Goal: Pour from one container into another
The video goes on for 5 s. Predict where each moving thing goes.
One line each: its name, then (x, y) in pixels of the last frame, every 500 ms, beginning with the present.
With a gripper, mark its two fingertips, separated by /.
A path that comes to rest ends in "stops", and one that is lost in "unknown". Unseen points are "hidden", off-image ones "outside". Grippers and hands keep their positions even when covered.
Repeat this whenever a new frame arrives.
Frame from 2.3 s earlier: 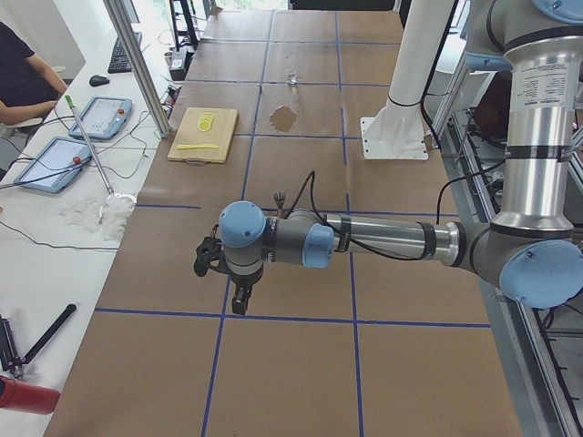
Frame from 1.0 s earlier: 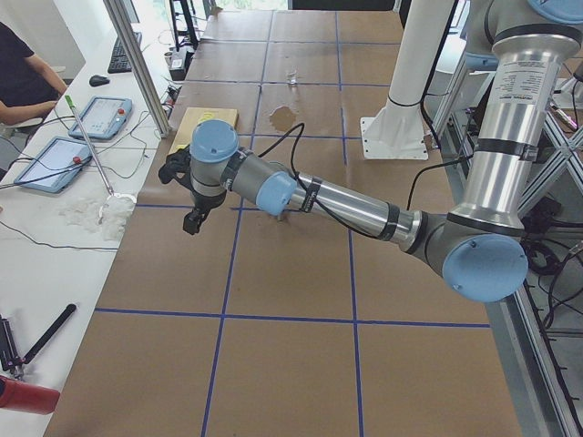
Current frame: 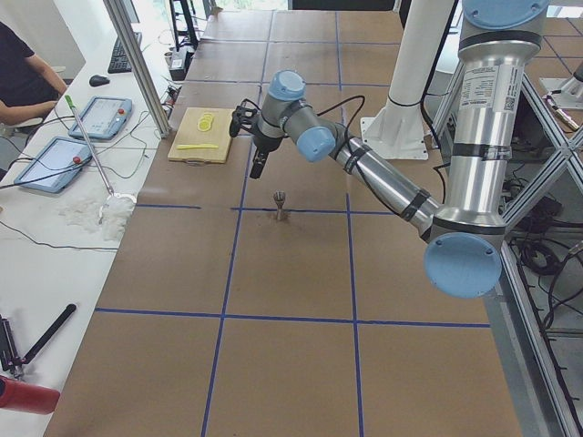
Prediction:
robot's left gripper: (253, 177)/(260, 155) (291, 177)/(289, 156) (311, 188)/(305, 168) (299, 200)/(294, 181) (286, 207)/(286, 187) (281, 210)/(282, 192) (280, 213)/(280, 198) (279, 212)/(279, 200) (278, 212)/(278, 200) stops
robot's right gripper: (287, 4)/outside (291, 9)/(290, 4) (292, 10)/(292, 5) (294, 11)/(294, 6) (296, 13)/(295, 8) (301, 21)/(300, 15) (303, 24)/(303, 19) (304, 28)/(305, 22) stops

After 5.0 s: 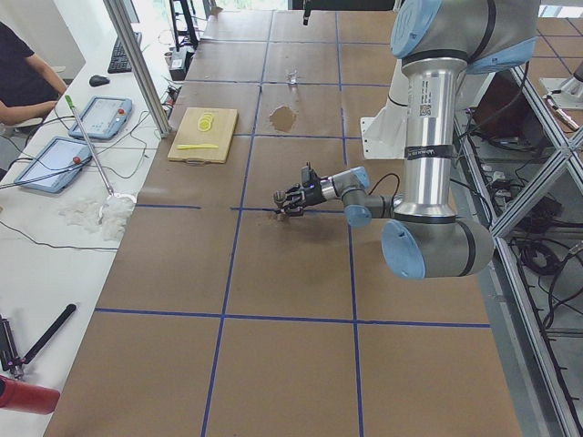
steel jigger: (280, 206) (276, 198) (270, 183) (265, 167) (262, 151) (263, 142) (263, 135) (263, 129) stops
robot's left gripper: (275, 212)/(276, 203) (272, 205)/(272, 201) (262, 185)/(263, 181) (258, 173)/(259, 169) (258, 156)/(259, 152) (260, 143)/(262, 139) (259, 136)/(261, 133) stops
robot's right gripper: (306, 29)/(306, 23) (306, 29)/(306, 23) (307, 30)/(306, 23) (310, 34)/(309, 27) (308, 40)/(307, 33) (305, 46)/(304, 37) (302, 54)/(300, 46) (303, 64)/(301, 54) (300, 70)/(299, 60) (297, 76)/(296, 65) (295, 80)/(294, 69)

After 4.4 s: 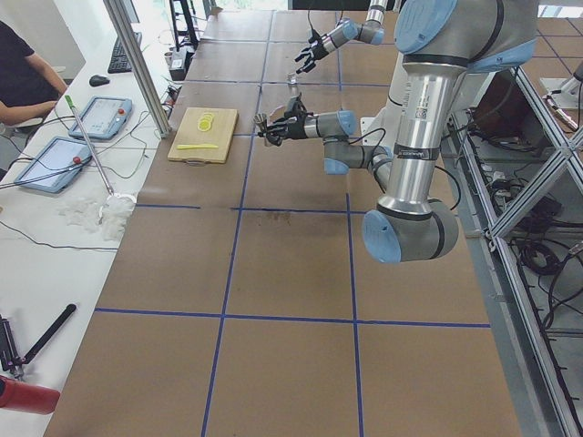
robot's right gripper: (297, 76)/(296, 65) (295, 79)/(294, 68) (294, 83)/(293, 72) (294, 83)/(293, 72) (294, 85)/(293, 74) (291, 84)/(290, 73) (289, 85)/(288, 74) (288, 85)/(288, 74) (288, 85)/(288, 76) (287, 84)/(287, 78) (284, 80)/(283, 74)

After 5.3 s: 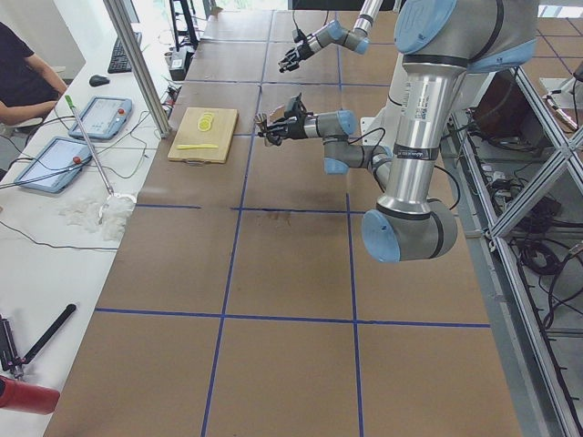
steel jigger: (263, 129) (275, 118) (287, 106) (290, 101) (288, 98) (287, 95) (288, 93) stops
small clear glass cup: (283, 66) (282, 67) (280, 68) (279, 66) (277, 62) stops
robot's left gripper: (259, 135)/(261, 131) (271, 125)/(273, 121) (285, 110)/(287, 107) (287, 108)/(290, 106) (284, 106)/(287, 103) (283, 101)/(286, 99) (285, 97)/(288, 95) stops
robot's right gripper: (281, 74)/(280, 68) (280, 71)/(277, 65) (279, 78)/(274, 72) (281, 76)/(275, 69) (282, 70)/(275, 63) (280, 70)/(272, 62) (276, 68)/(269, 60) (274, 67)/(266, 58) (273, 67)/(266, 58) (274, 68)/(267, 59) (277, 71)/(269, 62)

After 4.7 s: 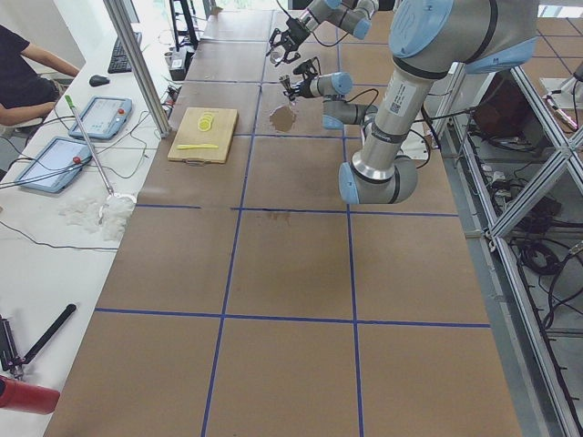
small clear glass cup: (276, 57) (277, 59) (278, 60) (278, 59) (277, 58) (276, 58) (276, 58) (277, 58) (277, 58) (275, 55) (269, 47)
robot's right gripper: (275, 69)/(268, 60) (277, 71)/(269, 62) (278, 72)/(271, 63) (276, 70)/(269, 60) (275, 68)/(268, 59) (274, 67)/(267, 58) (274, 67)/(267, 58) (275, 68)/(268, 58) (276, 69)/(269, 59) (274, 65)/(267, 55) (264, 55)/(259, 45)

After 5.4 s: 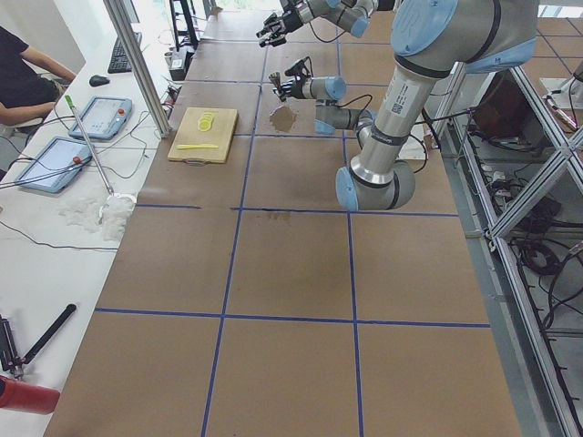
steel jigger: (278, 88) (263, 110) (247, 132) (235, 153) (242, 173) (249, 193) (255, 198) (262, 200) (269, 203) stops
small clear glass cup: (264, 39) (266, 41) (269, 43) (271, 45) (274, 44) (277, 43) (278, 44) (278, 45) (279, 46) (281, 48) (282, 49)
robot's left gripper: (275, 93)/(278, 90) (259, 109)/(262, 106) (242, 132)/(244, 129) (230, 158)/(231, 153) (227, 184)/(227, 179) (244, 201)/(244, 196) (251, 207)/(251, 202) (259, 209)/(259, 204) (264, 209)/(264, 204) stops
robot's right gripper: (260, 48)/(258, 40) (260, 49)/(260, 43) (265, 53)/(266, 49) (267, 51)/(269, 47) (273, 49)/(275, 45) (274, 48)/(276, 44) (274, 49)/(276, 45) (274, 49)/(276, 45) (275, 51)/(277, 46) (277, 52)/(278, 48) (278, 55)/(280, 51)

